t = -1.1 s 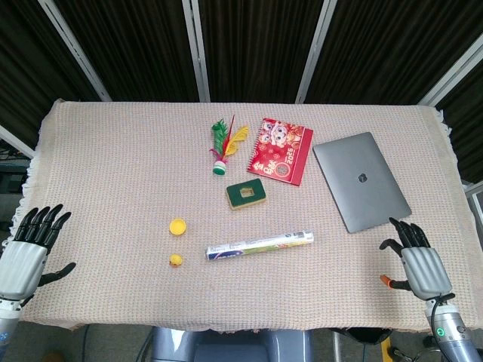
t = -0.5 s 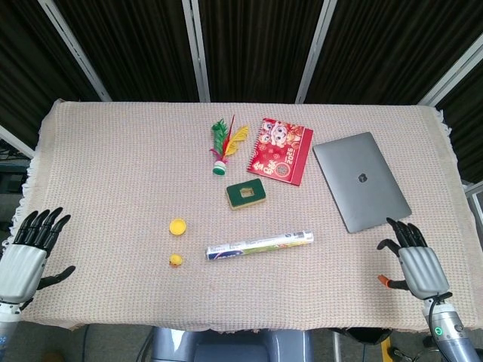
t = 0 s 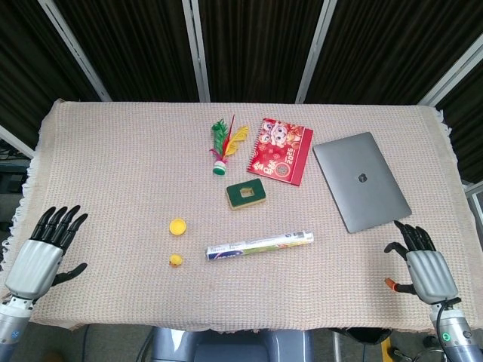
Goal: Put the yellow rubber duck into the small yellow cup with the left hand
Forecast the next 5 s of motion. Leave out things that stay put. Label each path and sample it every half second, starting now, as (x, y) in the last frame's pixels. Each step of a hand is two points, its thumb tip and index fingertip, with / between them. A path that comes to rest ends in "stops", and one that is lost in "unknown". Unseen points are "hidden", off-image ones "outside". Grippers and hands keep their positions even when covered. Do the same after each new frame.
left robot hand: (86, 265)/(87, 215) (108, 253)/(117, 212) (147, 260)/(156, 225) (156, 264)/(163, 240) (166, 266)/(173, 245) (177, 264)/(184, 249) (177, 263)/(183, 250) (174, 261)/(180, 248) stops

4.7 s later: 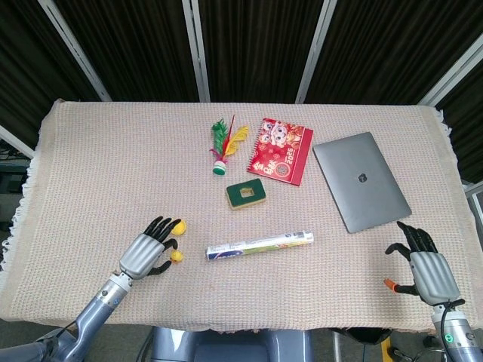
yellow rubber duck: (177, 256) (177, 257) (176, 256) (162, 237) (163, 228) (166, 223) (170, 228) (171, 228) (173, 227) (177, 228) (177, 227)
left robot hand: (171, 262)/(176, 248) (173, 262)/(179, 250) (173, 261)/(177, 249) (159, 243)/(163, 230) (160, 235)/(163, 221) (164, 229)/(166, 216) (168, 234)/(171, 221) (168, 234)/(171, 221) (170, 233)/(173, 221) (173, 235)/(177, 217) (166, 232)/(179, 201)

